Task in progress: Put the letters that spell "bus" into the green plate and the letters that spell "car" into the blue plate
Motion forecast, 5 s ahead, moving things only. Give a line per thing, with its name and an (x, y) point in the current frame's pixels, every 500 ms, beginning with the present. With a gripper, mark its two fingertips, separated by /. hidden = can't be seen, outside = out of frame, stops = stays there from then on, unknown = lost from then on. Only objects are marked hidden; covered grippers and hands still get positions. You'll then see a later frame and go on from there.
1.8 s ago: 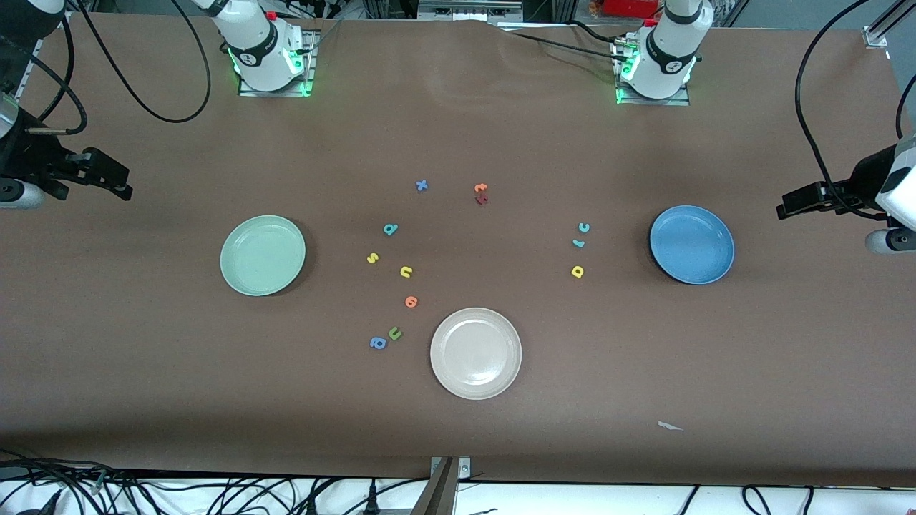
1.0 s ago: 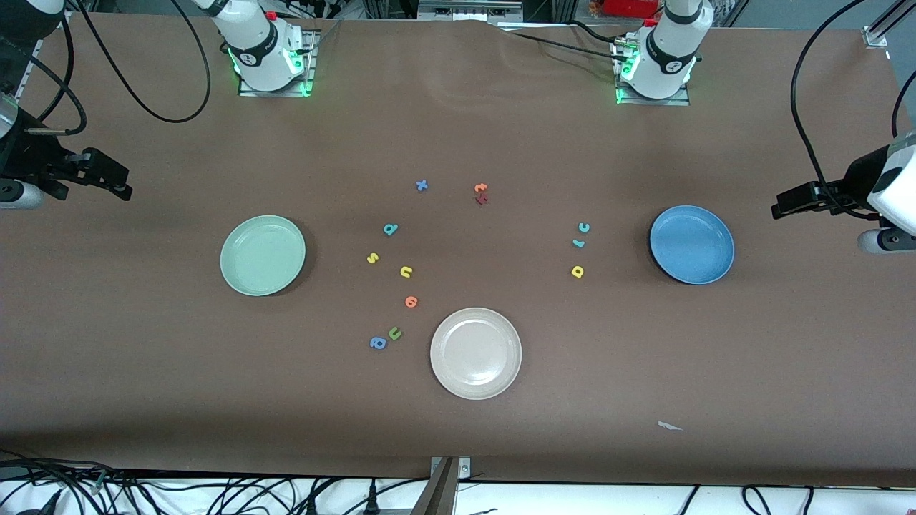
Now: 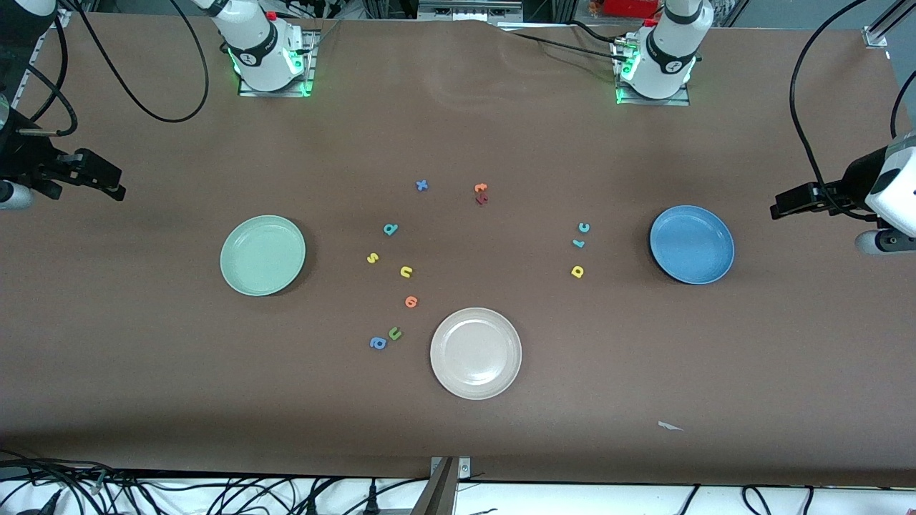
robot's left gripper: (773, 213)/(825, 209) (772, 213)/(824, 210) (771, 213)/(824, 210) (770, 213)/(822, 209) (769, 213)/(821, 210) (768, 213)/(820, 210) (767, 213)/(820, 210) (764, 213)/(817, 210) (707, 223)/(757, 218) (648, 243)/(691, 236) (602, 248)/(640, 240)
robot's right gripper: (62, 194)/(120, 195) (62, 194)/(120, 195) (63, 193)/(121, 195) (63, 193)/(121, 195) (63, 193)/(121, 195) (63, 193)/(121, 195) (63, 193)/(121, 195) (113, 210)/(167, 208) (238, 250)/(284, 244) (306, 257)/(347, 261) (350, 255)/(379, 262)

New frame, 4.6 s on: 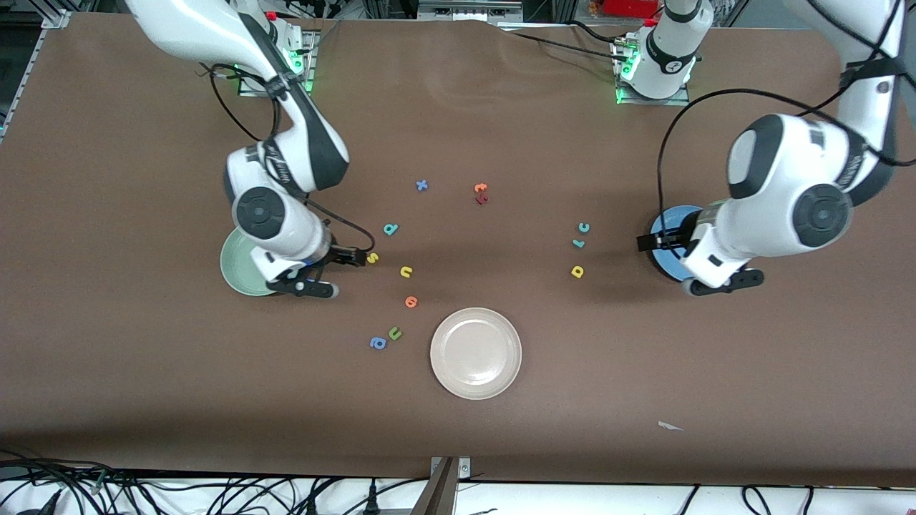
yellow letter s: (372, 257) hidden hidden hidden hidden hidden hidden hidden hidden (269, 249) (269, 249)
teal letter c: (584, 227) hidden hidden hidden hidden hidden hidden hidden (585, 209) stops
robot's left gripper: (640, 243)/(682, 236) (600, 248)/(637, 240) (573, 241)/(605, 237) (573, 236)/(604, 235) (572, 234)/(600, 234) (574, 233)/(595, 233) (578, 233)/(589, 233) (586, 230)/(594, 230) (634, 230)/(642, 230) (658, 230)/(665, 231) (642, 240)/(657, 241)
robot's right gripper: (316, 257)/(355, 263) (353, 256)/(380, 263) (362, 259)/(383, 265) (363, 260)/(381, 264) (366, 262)/(374, 264) (323, 262)/(331, 263) (266, 257)/(275, 256) (252, 255)/(275, 254) (268, 243)/(307, 246) (351, 223)/(382, 238) (372, 230)/(391, 242)

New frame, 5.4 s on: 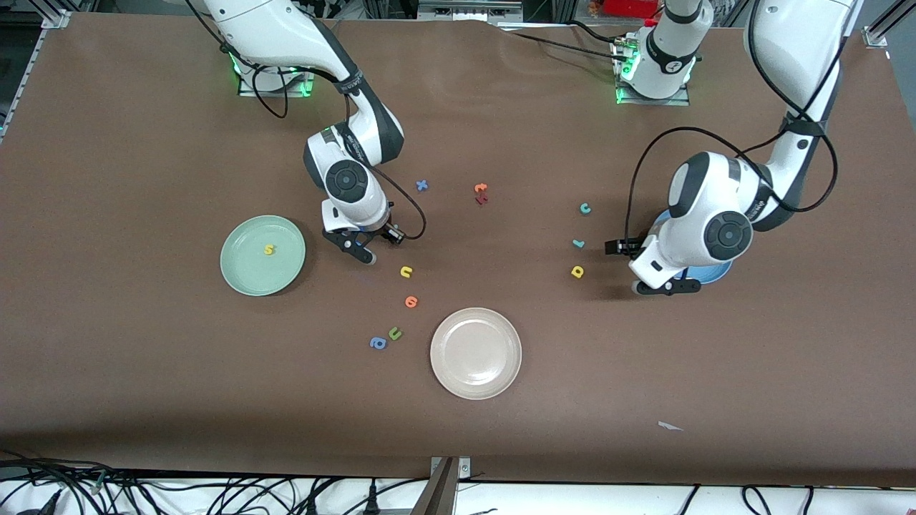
robot's left gripper: (611, 249)/(648, 248) (571, 264)/(607, 258) (562, 276)/(592, 268) (561, 273)/(584, 267) (565, 272)/(578, 269) (570, 272)/(581, 269) (601, 259)/(614, 257) (668, 232)/(682, 232) (677, 227)/(694, 228) (646, 234)/(684, 234) (589, 246)/(624, 239)
robot's right gripper: (374, 228)/(392, 240) (380, 224)/(396, 235) (385, 227)/(393, 233) (334, 229)/(344, 233) (261, 236)/(273, 238) (236, 237)/(255, 239) (255, 238)/(293, 244) (330, 251)/(364, 261) (378, 277)/(402, 283) (394, 272)/(416, 277) (394, 272)/(414, 277)

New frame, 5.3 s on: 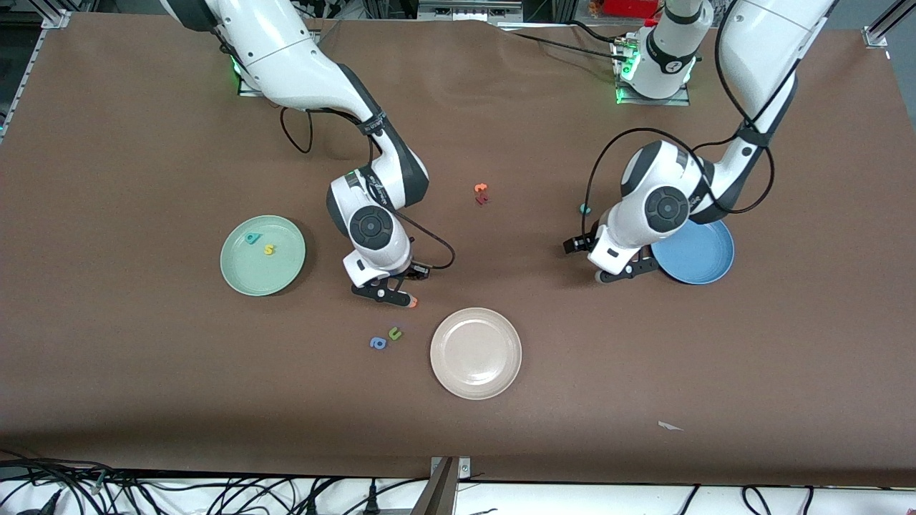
robot's left gripper: (571, 248)/(603, 240) (560, 247)/(590, 240) (567, 248)/(593, 242) (567, 248)/(593, 242) (568, 247)/(589, 242) (572, 245)/(582, 243) (573, 245)/(580, 243) (575, 247)/(582, 245) (611, 245)/(619, 243) (698, 233)/(706, 233) (691, 238)/(701, 239)
robot's right gripper: (395, 272)/(411, 276) (389, 272)/(399, 275) (306, 264)/(317, 264) (270, 249)/(280, 249) (266, 247)/(293, 247) (240, 245)/(281, 242) (202, 234)/(251, 229) (154, 221)/(206, 218) (81, 171)/(138, 173) stops

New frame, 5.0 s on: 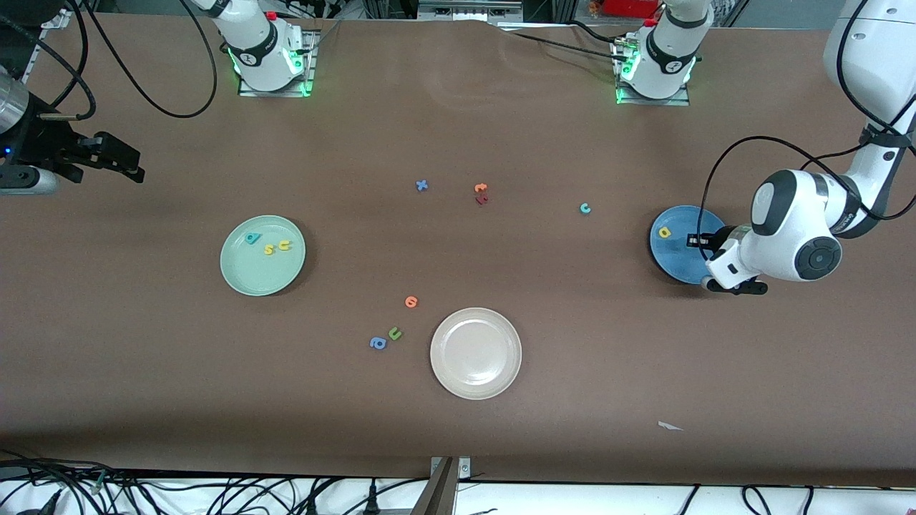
robot's left gripper: (690, 238)/(702, 239) (649, 236)/(688, 237) (586, 225)/(622, 219) (572, 211)/(604, 204) (569, 214)/(600, 204) (567, 211)/(591, 203) (568, 212)/(588, 205) (574, 211)/(583, 208) (578, 216)/(587, 213) (648, 218)/(657, 216) (714, 219)/(724, 217)

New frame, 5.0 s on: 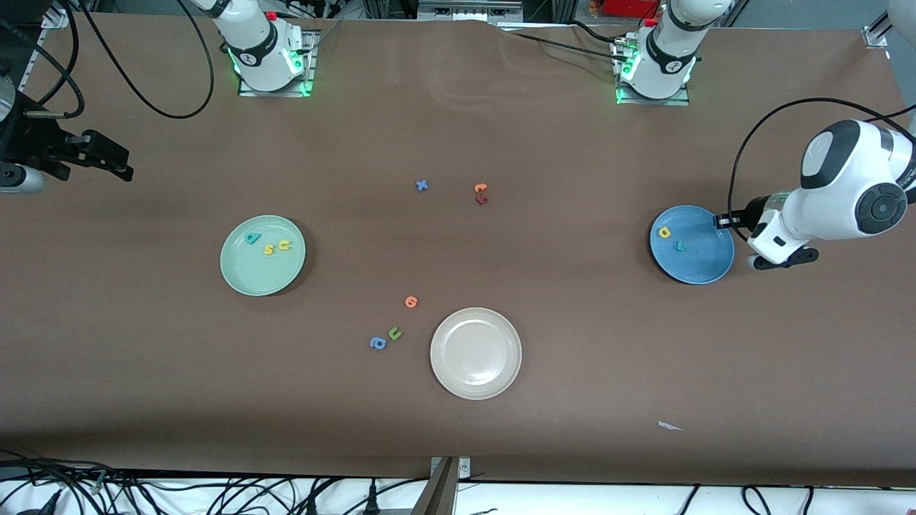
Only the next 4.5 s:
robot's left gripper: (716, 220)/(725, 218) (708, 232)/(720, 230) (724, 241)/(755, 236) (751, 242)/(790, 235) (748, 245)/(797, 236) (752, 244)/(800, 234) (757, 251)/(805, 242) (769, 228)/(819, 220) (772, 207)/(823, 201) (775, 209)/(826, 202)

